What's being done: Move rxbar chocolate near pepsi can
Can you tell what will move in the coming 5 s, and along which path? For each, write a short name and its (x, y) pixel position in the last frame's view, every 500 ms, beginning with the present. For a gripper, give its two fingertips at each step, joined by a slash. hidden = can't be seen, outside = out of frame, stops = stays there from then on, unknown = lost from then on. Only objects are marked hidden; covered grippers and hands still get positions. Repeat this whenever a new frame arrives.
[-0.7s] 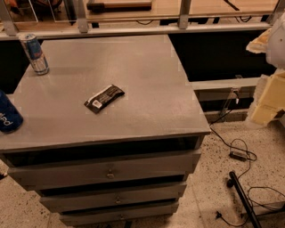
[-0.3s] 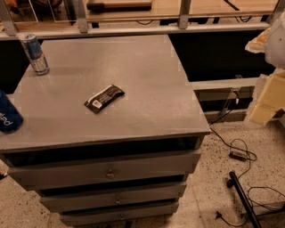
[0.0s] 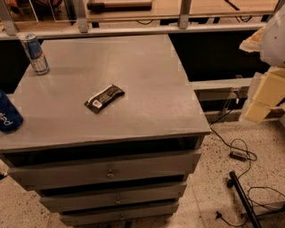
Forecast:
robot gripper with yellow fingers: (246, 121)/(240, 47) (206, 105)/(197, 40) (164, 97)/(154, 39) (135, 95)/(124, 41) (135, 96)/(123, 42) (132, 96)/(119, 48) (124, 99)/(111, 56) (114, 103)/(102, 63) (109, 105)/(98, 74) (106, 105)/(97, 83) (103, 102)/(98, 88)

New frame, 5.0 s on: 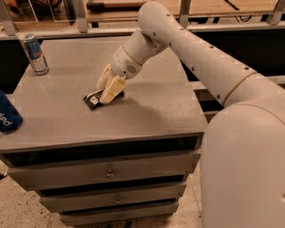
black rxbar chocolate bar: (103, 97) (104, 91) (102, 80) (90, 70) (61, 69) (40, 77) (35, 88) (37, 100) (39, 107) stops
robot gripper with yellow fingers: (103, 102)/(98, 88) (104, 97)/(100, 82) (102, 85)/(98, 70) (89, 76)/(85, 60) (60, 74)/(55, 59) (38, 83)/(34, 69) (33, 94)/(30, 80) (36, 105)/(31, 90) (38, 112)/(32, 97) (39, 116)/(33, 99) (39, 117)/(31, 94)

